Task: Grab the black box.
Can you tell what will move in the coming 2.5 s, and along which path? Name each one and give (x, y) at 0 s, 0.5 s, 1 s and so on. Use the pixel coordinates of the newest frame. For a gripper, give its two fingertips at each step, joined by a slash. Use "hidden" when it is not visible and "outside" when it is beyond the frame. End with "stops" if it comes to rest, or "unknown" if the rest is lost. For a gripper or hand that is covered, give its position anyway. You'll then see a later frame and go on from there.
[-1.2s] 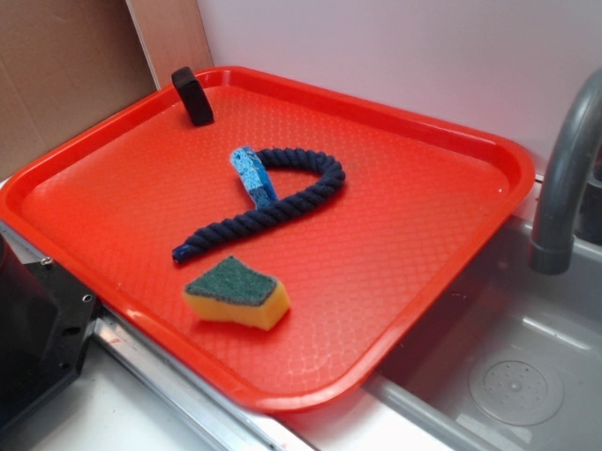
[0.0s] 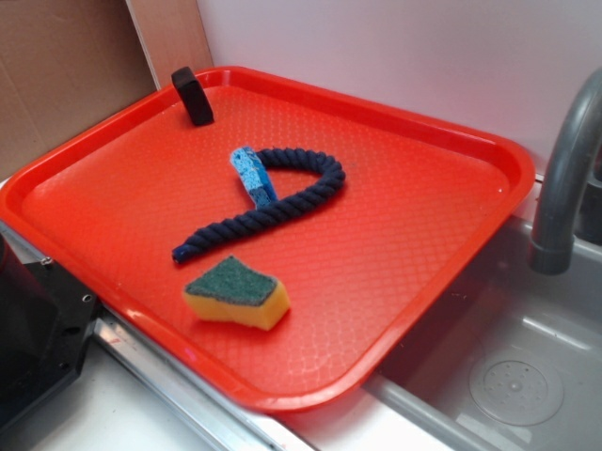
black box: (193, 96) (193, 96) (193, 96) (193, 96) (188, 97) (176, 101)
robot's right gripper: outside outside (113, 39)/(180, 23) (140, 89)/(200, 74) (161, 99)/(217, 86) (162, 107)/(204, 99)

